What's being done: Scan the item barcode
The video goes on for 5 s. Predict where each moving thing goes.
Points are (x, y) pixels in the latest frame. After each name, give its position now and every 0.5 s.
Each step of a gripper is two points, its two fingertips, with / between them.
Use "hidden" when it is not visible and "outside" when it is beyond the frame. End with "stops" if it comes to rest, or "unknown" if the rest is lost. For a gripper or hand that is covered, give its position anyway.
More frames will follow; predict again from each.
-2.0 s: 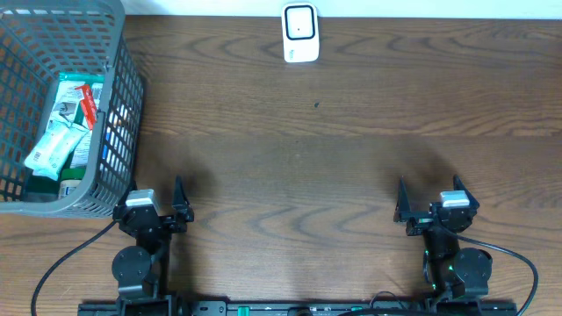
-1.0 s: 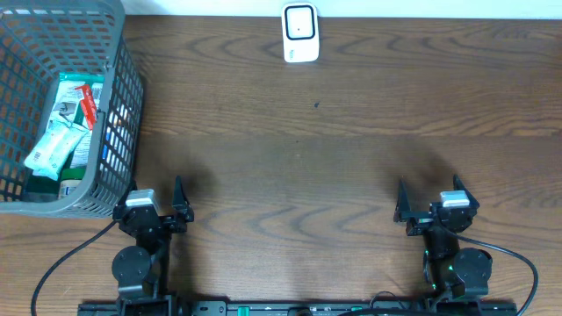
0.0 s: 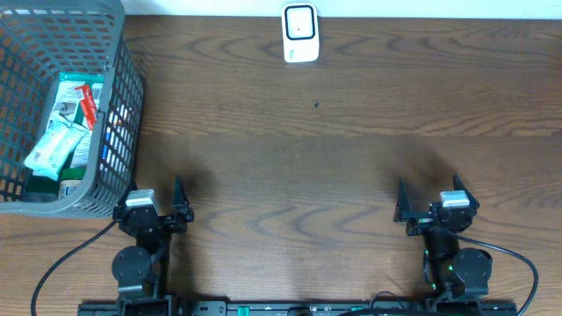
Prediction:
robot's left gripper: (139, 182)/(178, 177) (138, 182)/(178, 178) (138, 181)/(178, 178) (133, 184)/(175, 179) (120, 178)/(165, 172) (107, 154)/(157, 145) (87, 56)/(148, 48) (4, 68)/(33, 56) (4, 105)/(48, 81) (48, 159)/(89, 138) (58, 179)/(97, 158)

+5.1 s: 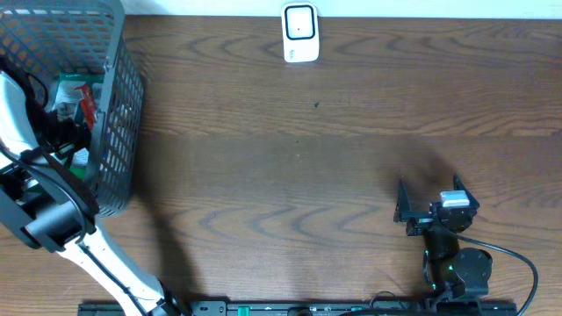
white jar with green lid: (72, 185) (72, 185) (72, 185) (68, 175) (53, 153) (25, 116) (99, 85) (187, 87) (296, 138) (315, 155) (334, 171)
robot's left gripper: (59, 183)/(98, 162) (60, 190)/(95, 172) (63, 193)/(96, 176) (71, 196)/(98, 182) (24, 158)/(54, 139) outside/(33, 91) (44, 61)/(84, 48) (180, 69)/(217, 68) (285, 126)/(313, 134) (325, 152)/(350, 160) (333, 167)/(358, 177)

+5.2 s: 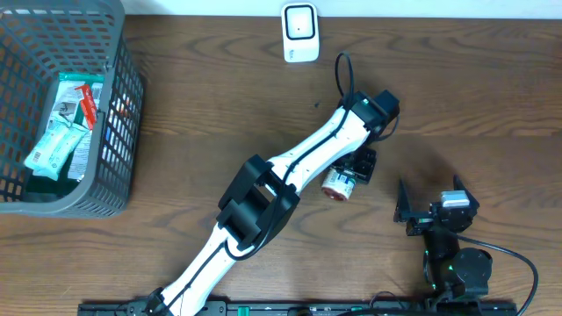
white tub with blue label: (111, 143) (111, 143) (111, 143) (111, 143) (111, 143) (111, 143) (111, 143) (111, 143) (109, 143) (102, 141) (93, 140)
robot's left gripper: (329, 170)/(357, 181) (327, 168)/(362, 180) (323, 118)/(364, 128) (59, 49)/(113, 25) outside/(51, 85) (56, 128)/(99, 109) (68, 135)/(109, 119) (83, 135)/(123, 123) (85, 141)/(125, 130) (84, 141)/(125, 130) (86, 145)/(119, 137)

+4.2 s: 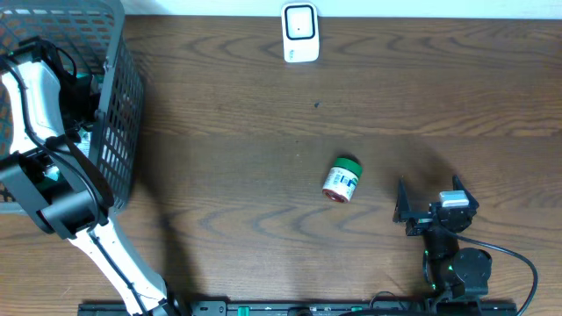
white tub with blue label: (107, 142) (98, 141) (90, 139) hidden hidden (77, 14) (240, 110) (299, 160) (304, 165) (306, 165) (311, 166)
robot's left gripper: (84, 140)/(124, 129) (83, 146)/(124, 135) (86, 144)/(118, 135) (61, 117)/(96, 106) outside/(36, 41) (62, 36)/(113, 27) (224, 106)/(264, 113) (285, 154)/(316, 162) (290, 161)/(319, 168) (288, 162)/(321, 171) (289, 157)/(323, 167)

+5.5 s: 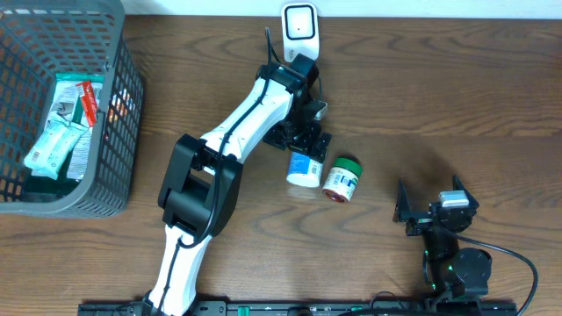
robot's left gripper: (287, 149)/(321, 161) (289, 149)/(323, 161) (293, 151)/(323, 162) (293, 154)/(322, 166) (297, 159)/(325, 171) (281, 133)/(313, 145) (221, 56)/(268, 69) outside/(52, 44) (8, 117)/(55, 95) (43, 135)/(86, 121) (46, 135)/(80, 126)

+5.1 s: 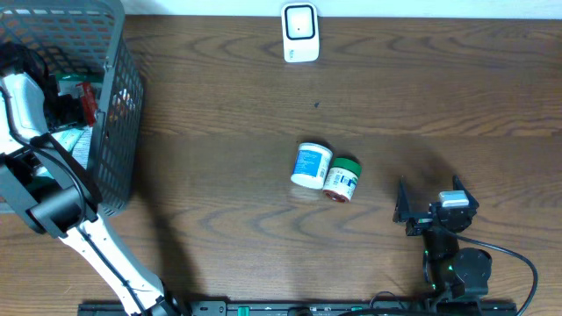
light teal wipes pack: (55, 147) (60, 156) (61, 160) (60, 162) (60, 160) (58, 162) (36, 148) (119, 127) (201, 130) (237, 162) (241, 167)
robot's left gripper: (46, 136)/(79, 128) (49, 146)/(86, 136) (58, 145)/(79, 137) (52, 139)/(73, 130) (50, 160)/(87, 141) (58, 166)/(86, 150) (42, 138)/(51, 132) (40, 93)/(49, 88) (217, 117)/(225, 115) (239, 156)/(255, 147) (227, 120)/(252, 114)

